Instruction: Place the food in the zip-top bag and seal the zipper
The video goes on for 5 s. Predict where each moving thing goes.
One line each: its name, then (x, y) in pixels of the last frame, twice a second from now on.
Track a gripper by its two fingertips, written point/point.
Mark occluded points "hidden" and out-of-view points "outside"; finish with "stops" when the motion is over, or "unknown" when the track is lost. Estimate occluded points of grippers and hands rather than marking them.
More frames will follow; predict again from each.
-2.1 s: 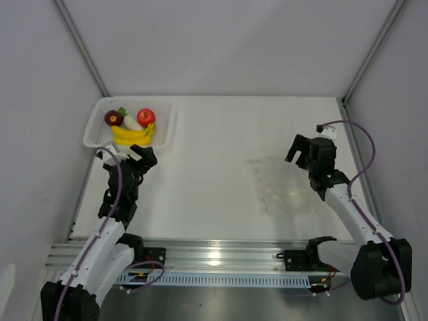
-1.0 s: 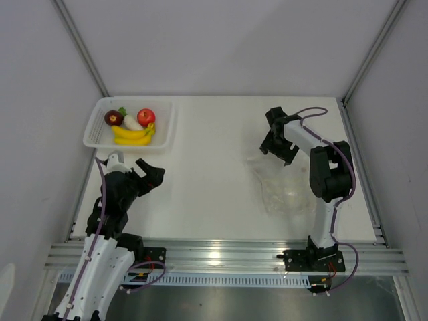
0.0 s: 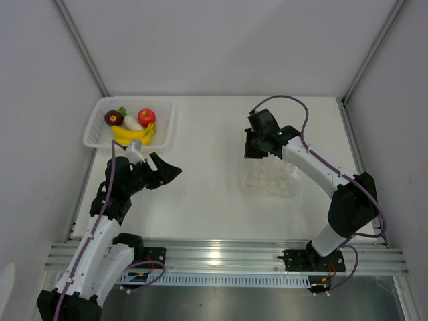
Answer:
clear zip-top bag: (269, 169) (251, 171) (249, 176) (251, 177) (254, 178) stops
robot's left gripper: (167, 174)/(180, 169) (193, 183)/(206, 180) (215, 186)/(227, 183) (222, 187)/(222, 187) (222, 186)/(222, 186) (213, 182)/(225, 182) (181, 154)/(200, 151) (144, 127)/(161, 123) (144, 117)/(160, 113) (146, 121)/(160, 118) (146, 128)/(159, 125)
robot's right gripper: (247, 156)/(247, 156) (233, 171)/(233, 171) (227, 176)/(227, 176) (246, 170)/(246, 170) (266, 162)/(266, 162) (257, 163)/(257, 163) (254, 166)/(254, 166) (254, 165)/(254, 165) (255, 168)/(255, 168) stops

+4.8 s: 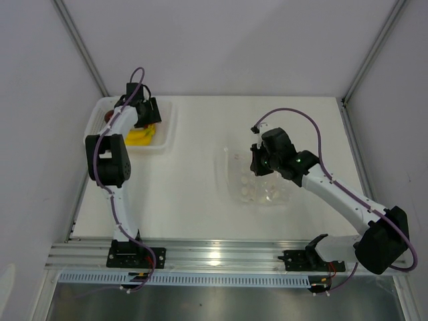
yellow banana bunch: (134, 136) (136, 137) (136, 140) (135, 142) (135, 142) (135, 142) (135, 143) (134, 145) (134, 146) (133, 143) (132, 103)
bright red apple: (146, 118) hidden hidden (148, 124) (148, 123) (148, 123) (148, 123) (148, 124) (150, 125) (159, 127) (160, 127)
robot's left gripper: (146, 126)/(160, 122) (147, 133)/(159, 130) (148, 135)/(159, 132) (145, 134)/(159, 130) (142, 134)/(153, 121) (150, 151)/(152, 135) (152, 153)/(149, 138) (152, 149)/(149, 134) (155, 152)/(153, 145) (154, 147)/(153, 142) (155, 130)/(156, 125)
robot's right gripper: (252, 167)/(252, 167) (251, 168)/(251, 168) (251, 169)/(251, 169) (249, 169)/(249, 169) (246, 172)/(246, 172) (245, 173)/(245, 173) (247, 175)/(247, 175) (248, 177)/(248, 177) (249, 177)/(249, 177) stops

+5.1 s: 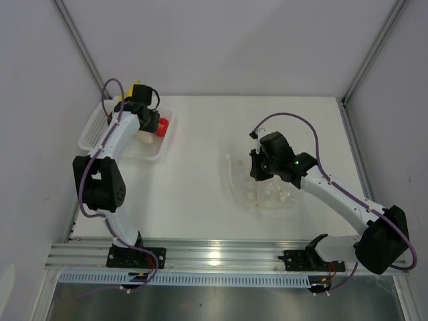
clear zip-top bag: (260, 182) (252, 176) (251, 179) (250, 179) (251, 175) (253, 174) (251, 174) (244, 174) (235, 178) (239, 181) (241, 183)
yellow banana bunch: (132, 99) (180, 107) (202, 134) (218, 154) (217, 157) (220, 163) (224, 167) (232, 172) (239, 186) (244, 188) (245, 189)
robot's left gripper: (156, 129)/(157, 124) (185, 140)/(189, 138) (199, 170)/(204, 171) (190, 175)/(195, 178) (186, 171)/(192, 174) (189, 171)/(194, 175) (192, 171)/(197, 175) (199, 168)/(205, 174) (180, 163)/(202, 175) (160, 178)/(185, 183) (166, 163)/(192, 165)
robot's right gripper: (252, 174)/(252, 174) (250, 163)/(250, 163) (249, 165)/(249, 165) (249, 164)/(249, 164) (245, 160)/(245, 160) (244, 159)/(244, 159) (243, 157)/(243, 157) (243, 155)/(243, 155) (241, 156)/(241, 156) (244, 160)/(244, 160) (246, 161)/(246, 161)

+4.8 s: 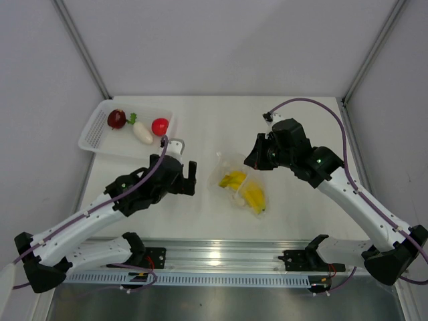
bright red apple: (160, 127) (160, 127) (160, 127) (160, 127) (158, 128) (155, 129) (154, 126) (157, 127) (166, 135) (183, 156) (201, 176)
robot's left gripper: (169, 175)/(194, 180) (158, 154)/(182, 150) (145, 142)/(163, 129) (153, 132)/(165, 117) (156, 137)/(165, 119) (154, 140)/(160, 122) (154, 138)/(160, 122) (150, 134)/(158, 118) (164, 139)/(177, 127) (182, 160)/(195, 157) (194, 178)/(208, 180)
robot's right gripper: (245, 161)/(245, 161) (247, 161)/(247, 161) (246, 162)/(246, 162) (252, 158)/(252, 158) (255, 156)/(255, 156) (256, 155)/(256, 155) (256, 156)/(256, 156) (258, 157)/(258, 157) (253, 163)/(253, 163) (251, 166)/(251, 166) (248, 171)/(248, 171)

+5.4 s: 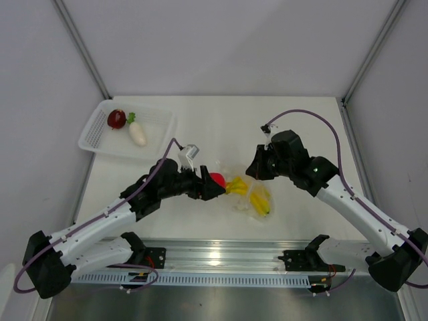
clear zip-top bag: (246, 191) (247, 191) (248, 191) (248, 191) (249, 191) (247, 182) (252, 184) (261, 197) (261, 197) (259, 197) (256, 197)
yellow banana bunch: (250, 193) (251, 194) (252, 194) (253, 194) (253, 194) (240, 190) (244, 192) (267, 199) stops
bright red apple: (215, 183) (234, 181) (240, 188) (244, 196) (248, 203) (243, 204) (248, 208) (263, 213) (260, 211) stops
robot's left gripper: (211, 186)/(225, 190) (230, 185)/(243, 186) (227, 185)/(244, 186) (207, 178)/(224, 181) (205, 194)/(221, 193) (234, 179)/(234, 179) (239, 181)/(239, 181) (234, 197)/(235, 197) (213, 172)/(231, 177) (160, 149)/(179, 138) (137, 139)/(151, 122)
robot's right gripper: (247, 172)/(247, 172) (243, 172)/(243, 172) (242, 170)/(242, 170) (245, 170)/(245, 170) (246, 170)/(246, 170) (259, 169)/(259, 169) (276, 163)/(276, 163) (267, 175)/(267, 175) (265, 175)/(265, 175) (262, 175)/(262, 175) (259, 174)/(259, 174)

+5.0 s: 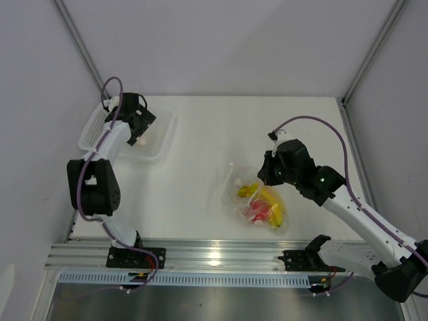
white radish with green leaves: (136, 131) (136, 131) (137, 131) (138, 131) (139, 127) (146, 120) (173, 129) (208, 158) (236, 186) (239, 191) (241, 196)
robot's left gripper: (137, 139)/(151, 122) (132, 138)/(145, 122) (134, 142)/(145, 126) (138, 145)/(146, 132) (145, 146)/(150, 135) (150, 129)/(155, 119) (178, 142)/(185, 138) (208, 179)/(216, 177) (232, 204)/(239, 199) (236, 211)/(243, 203) (237, 214)/(244, 205)
robot's right gripper: (259, 174)/(259, 174) (262, 169)/(262, 169) (263, 167)/(263, 167) (264, 166)/(264, 166) (265, 166)/(265, 166) (265, 166)/(265, 166) (264, 167)/(264, 167) (261, 169)/(261, 169) (261, 172)/(261, 172) (258, 176)/(258, 176) (259, 177)/(259, 177)

